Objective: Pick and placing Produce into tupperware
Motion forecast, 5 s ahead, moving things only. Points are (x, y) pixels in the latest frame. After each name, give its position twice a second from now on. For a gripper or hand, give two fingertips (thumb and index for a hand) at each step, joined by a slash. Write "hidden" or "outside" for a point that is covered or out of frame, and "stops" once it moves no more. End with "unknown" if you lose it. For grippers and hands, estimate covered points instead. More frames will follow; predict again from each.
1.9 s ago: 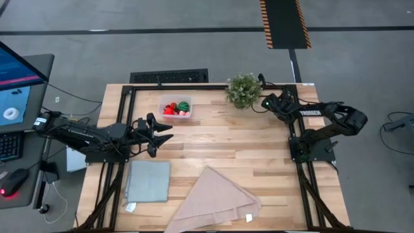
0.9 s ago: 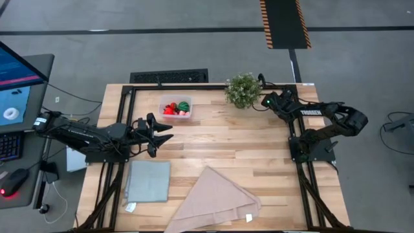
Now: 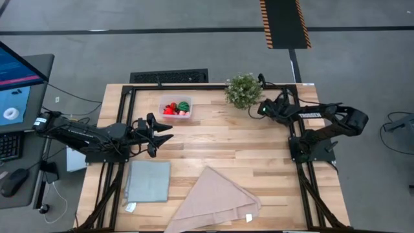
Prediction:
dark purple toy produce: hidden hidden hidden hidden hidden hidden hidden hidden (233, 131) (222, 121) (204, 120)
robot's left gripper: (173, 127)/(173, 134) (173, 127)/(173, 134) (173, 127)/(173, 134) (173, 127)/(173, 134) (173, 127)/(173, 134) (173, 127)/(173, 134) (173, 127)/(173, 135) (173, 127)/(173, 134) (173, 127)/(173, 134) (166, 123)/(166, 131) (151, 125)/(150, 134)
robot's right gripper: (272, 112)/(275, 114) (271, 115)/(272, 115) (272, 111)/(281, 114) (273, 105)/(282, 109) (272, 105)/(280, 109) (273, 106)/(277, 108) (270, 113)/(273, 114) (257, 122)/(260, 122) (233, 129)/(237, 128) (219, 121)/(222, 119) (202, 120)/(204, 118)

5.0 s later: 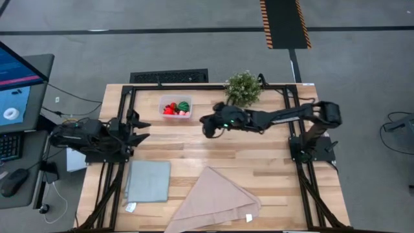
dark purple toy produce: (204, 120) (184, 113) (179, 107) stops
robot's right gripper: (202, 120)/(204, 118) (181, 116)/(183, 113) (176, 107)/(180, 103) (174, 112)/(180, 105) (171, 125)/(176, 114) (175, 152)/(178, 139) (192, 160)/(196, 147) (221, 151)/(224, 139) (246, 136)/(248, 123) (253, 140)/(254, 129) (261, 145)/(259, 133)

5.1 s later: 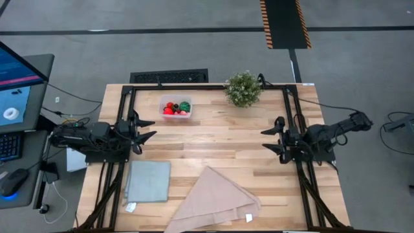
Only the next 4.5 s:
human hand: outside outside outside outside outside outside outside outside (10, 208)/(1, 196) (21, 188)/(11, 179)
robot's left gripper: (156, 123)/(157, 131) (155, 120)/(157, 128) (159, 125)/(161, 133) (161, 129)/(162, 137) stops

